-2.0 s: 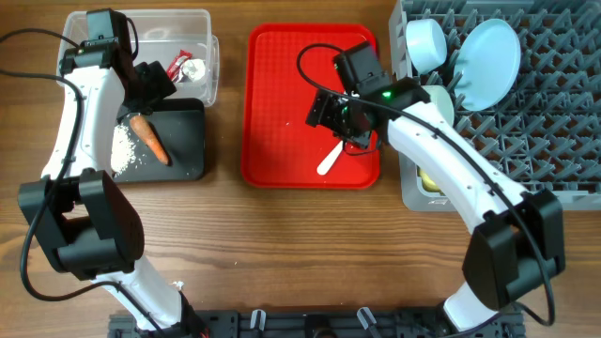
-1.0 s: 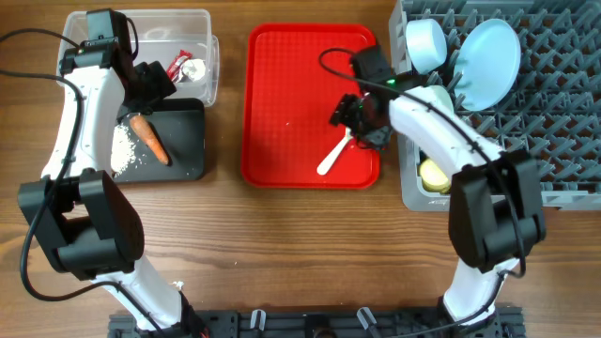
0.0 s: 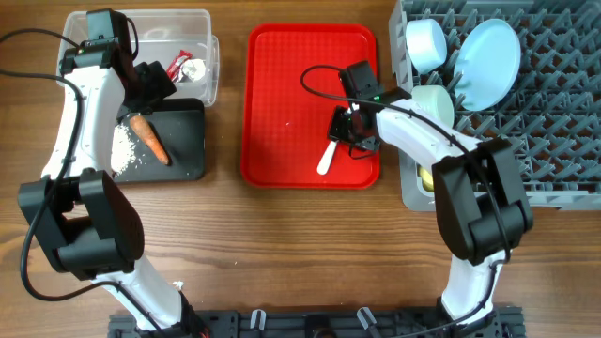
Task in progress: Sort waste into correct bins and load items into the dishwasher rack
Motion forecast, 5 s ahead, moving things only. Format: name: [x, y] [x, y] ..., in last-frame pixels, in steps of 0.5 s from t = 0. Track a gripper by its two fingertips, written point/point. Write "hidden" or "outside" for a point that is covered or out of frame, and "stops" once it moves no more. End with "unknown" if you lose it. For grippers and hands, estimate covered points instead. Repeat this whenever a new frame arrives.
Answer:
white plastic spoon: [334, 140] [336, 137] [338, 135] hidden [504, 122] [497, 138] [474, 154] stops
robot's right gripper: [333, 134]/[348, 140] [339, 130]/[340, 130] [340, 133]/[340, 133] [371, 88]/[372, 88] [493, 91]/[494, 91] [494, 129]/[495, 129] [469, 134]/[507, 129] [469, 102]/[532, 97] [466, 134]/[531, 125] [482, 91]/[556, 81] [447, 155]/[505, 151]

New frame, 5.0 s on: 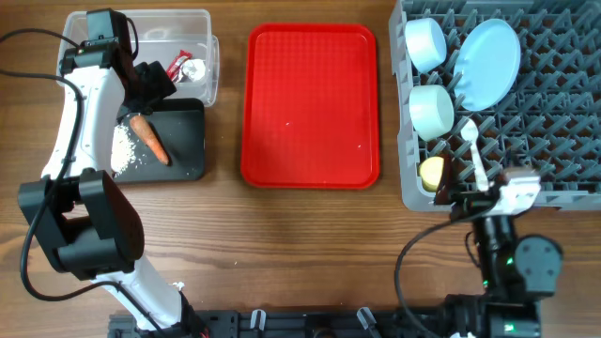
robot's left gripper: [124, 113]/[165, 91] [124, 113]/[165, 91] [124, 113]/[165, 91] [124, 113]/[165, 91] [124, 113]/[165, 91] [109, 99]/[153, 75] [95, 49]/[156, 35] [136, 117]/[189, 111] [144, 164]/[196, 162] [140, 170]/[194, 170] [147, 172]/[198, 171]
robot's right gripper: [447, 155]/[505, 151] [437, 168]/[493, 163] [428, 172]/[481, 166] [425, 174]/[476, 168] stops

